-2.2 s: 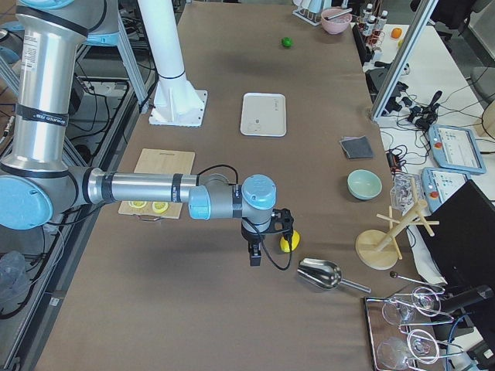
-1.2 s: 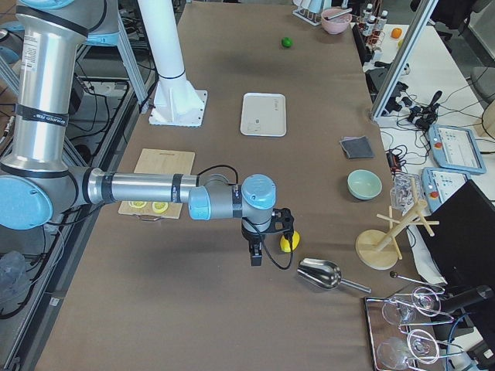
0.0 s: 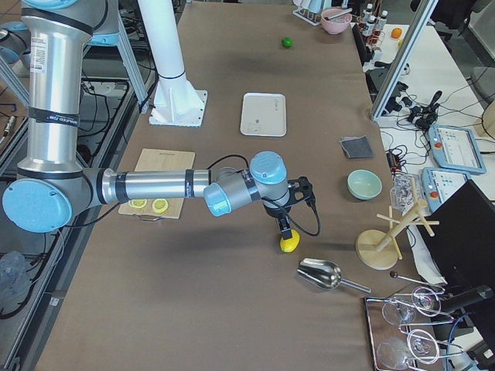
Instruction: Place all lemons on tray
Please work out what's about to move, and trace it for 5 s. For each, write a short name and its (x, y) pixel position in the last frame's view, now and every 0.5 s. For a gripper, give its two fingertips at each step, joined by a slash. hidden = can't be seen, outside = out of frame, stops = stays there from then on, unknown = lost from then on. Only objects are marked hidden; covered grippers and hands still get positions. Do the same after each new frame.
green lime: (287, 43) (287, 43) (287, 43) (287, 43) (287, 43) (288, 43) (291, 45) (287, 60) (279, 81) (272, 101) (272, 105)
robot's left gripper: outside (298, 8)/(290, 15) (295, 21)/(288, 27) (291, 29)/(284, 34) (288, 32)/(281, 38) (287, 36)/(283, 40) (292, 37)/(289, 40) (286, 56)/(284, 58) (277, 82)/(276, 83) (272, 91)/(271, 94) (275, 82)/(271, 86)
robot's right gripper: (279, 211)/(287, 235) (282, 197)/(288, 219) stops

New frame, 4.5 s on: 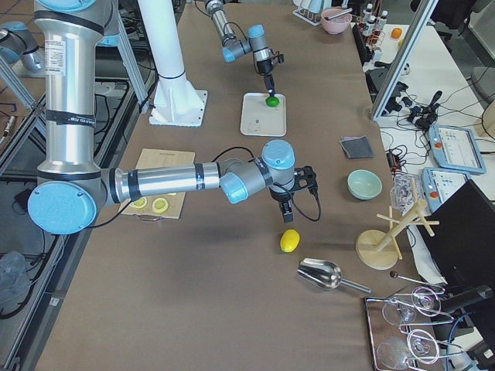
yellow lemon: (289, 240) (289, 240) (289, 240) (289, 240) (289, 240) (289, 240) (289, 240) (289, 238) (287, 210) (284, 181) (282, 156)
robot's left gripper: (273, 91)/(271, 94) (274, 83)/(271, 87) (286, 48)/(281, 51) (289, 35)/(283, 38) stops
robot's right gripper: (281, 196)/(287, 218) (283, 197)/(289, 219) (277, 208)/(287, 229) (275, 221)/(292, 236) (278, 222)/(297, 235) (278, 228)/(298, 240) (277, 236)/(297, 246) (278, 235)/(297, 246) (282, 235)/(296, 242) (287, 202)/(296, 212) (278, 145)/(279, 157)

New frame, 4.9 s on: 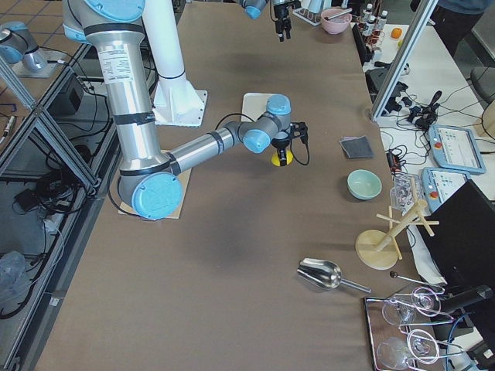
yellow lemon: (282, 158) (279, 146) (276, 133) (274, 122) stops
robot's left gripper: (287, 34)/(281, 37) (287, 34)/(281, 36) (287, 34)/(280, 37) (287, 34)/(280, 37) (292, 17)/(285, 22) outside outside outside outside stops
robot's right gripper: (281, 155)/(283, 167) (268, 119)/(266, 130) (269, 111)/(268, 123) (281, 113)/(283, 127) (292, 147)/(301, 163) (285, 191)/(297, 210) (256, 222)/(263, 247) (244, 230)/(248, 257) (242, 219)/(244, 245) (243, 215)/(245, 242) (243, 215)/(245, 241)

